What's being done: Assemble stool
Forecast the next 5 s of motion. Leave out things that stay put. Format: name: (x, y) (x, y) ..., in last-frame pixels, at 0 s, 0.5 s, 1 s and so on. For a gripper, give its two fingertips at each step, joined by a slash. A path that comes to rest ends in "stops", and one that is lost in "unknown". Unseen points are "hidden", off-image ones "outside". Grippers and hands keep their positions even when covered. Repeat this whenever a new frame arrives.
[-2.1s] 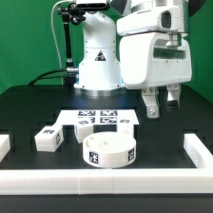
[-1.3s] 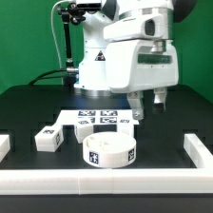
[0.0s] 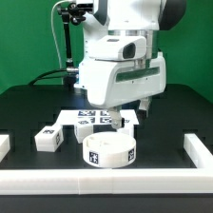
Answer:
round white stool seat: (110, 150) (110, 150) (110, 150) (111, 150) (114, 150) (118, 150) (127, 151) (147, 155) (160, 159) (162, 161) (162, 161)
gripper: (120, 127)/(139, 120) (115, 136)/(135, 128) (117, 144)/(136, 135) (115, 148)/(134, 138) (121, 145)/(130, 140) (121, 145)/(130, 140) (134, 145)/(142, 139) (149, 150)/(157, 144) (165, 153)/(172, 147) (167, 156)/(174, 150) (156, 150)/(172, 140)

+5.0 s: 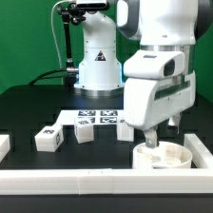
gripper: (156, 150)/(172, 140) (144, 123)/(162, 116) (124, 119)/(143, 114) (117, 121)/(145, 117) (113, 123)/(145, 121) (104, 124)/(136, 123) (108, 124)/(139, 121) (112, 122)/(142, 119) (112, 125)/(142, 123) (110, 130)/(140, 130) (116, 133)/(134, 132)

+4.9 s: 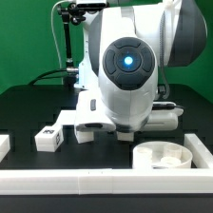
white stool leg: (125, 128) (128, 128) (141, 112) (150, 104) (153, 106) (158, 107) (163, 108) (162, 116) (164, 122) (169, 126) (174, 130)
gripper: (112, 133)/(138, 132) (119, 133)/(134, 132) (132, 113)/(148, 112) (140, 107)/(157, 106) (144, 109)/(162, 107) (147, 110)/(165, 109) (153, 104)/(174, 102) (152, 107)/(172, 105) (152, 113)/(172, 112) (154, 119)/(173, 119) (165, 121)/(183, 122)

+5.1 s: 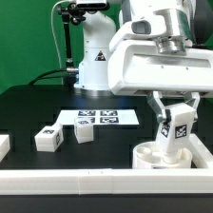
white stool leg: (175, 131) (175, 134) (175, 138) (175, 139) (174, 141) (174, 141) (174, 141) (175, 141) (176, 141) stops
gripper: (169, 121)/(186, 121) (171, 123)/(189, 123) (169, 130)/(186, 130) (165, 131)/(183, 131) (159, 130)/(191, 130) (159, 115)/(195, 115) (160, 121)/(195, 120) (170, 122)/(204, 114) (166, 125)/(199, 117) (167, 128)/(194, 118) (172, 130)/(182, 118)

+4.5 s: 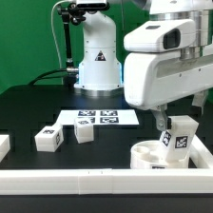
round white stool seat: (160, 160) (160, 160) (160, 160) (160, 160) (160, 160) (158, 159) (156, 158) (155, 158) (155, 159) (158, 159) (161, 159)
white stool leg: (177, 141) (177, 141) (177, 141) (177, 141) (177, 141) (175, 140) (172, 140) (170, 140) (167, 141) (169, 141) (172, 142)
gripper: (167, 128)/(194, 118) (172, 130)/(182, 118) (174, 131)/(171, 119) (182, 135)/(165, 122) (178, 135)/(162, 124) (173, 133)/(164, 126) (165, 132)/(165, 125) (161, 132)/(167, 126) (154, 132)/(169, 127) (155, 132)/(175, 130) (161, 131)/(182, 131)

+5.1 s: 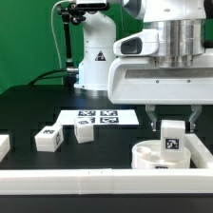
round white stool seat: (161, 159) (164, 161) (168, 162) (170, 163) stops
white stool leg: (172, 142) (178, 141) (184, 141) (188, 140) stops
gripper: (162, 131)/(183, 131) (172, 130)/(192, 132) (182, 128)/(199, 132) (193, 128)/(202, 133) (194, 126)/(204, 134) (192, 113)/outside (186, 115)/outside (184, 115)/outside (183, 119)/outside (189, 121)/outside (189, 125)/(201, 115)

